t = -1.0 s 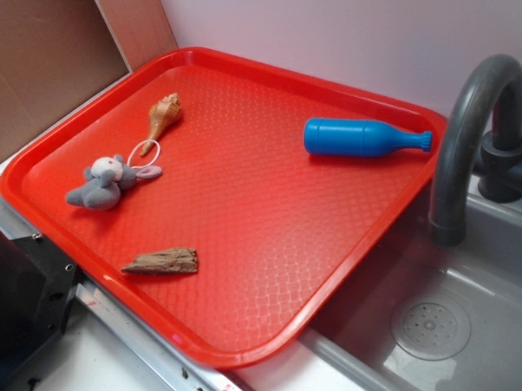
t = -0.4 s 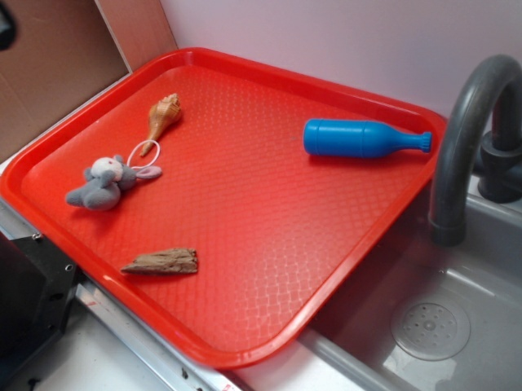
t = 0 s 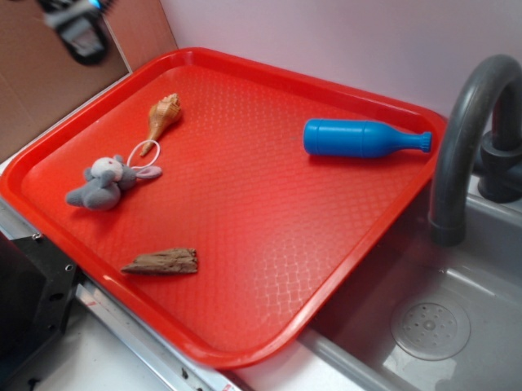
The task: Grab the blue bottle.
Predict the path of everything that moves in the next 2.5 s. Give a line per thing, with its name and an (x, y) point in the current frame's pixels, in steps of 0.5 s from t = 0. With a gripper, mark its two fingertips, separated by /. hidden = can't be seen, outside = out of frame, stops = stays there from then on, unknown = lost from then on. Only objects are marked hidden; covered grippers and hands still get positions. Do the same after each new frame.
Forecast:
robot's right gripper: (94, 9)/(103, 37) (215, 37)/(217, 77) (303, 72)/(304, 112) (353, 109)/(346, 148) (362, 130)/(354, 164) (354, 138)/(347, 170)

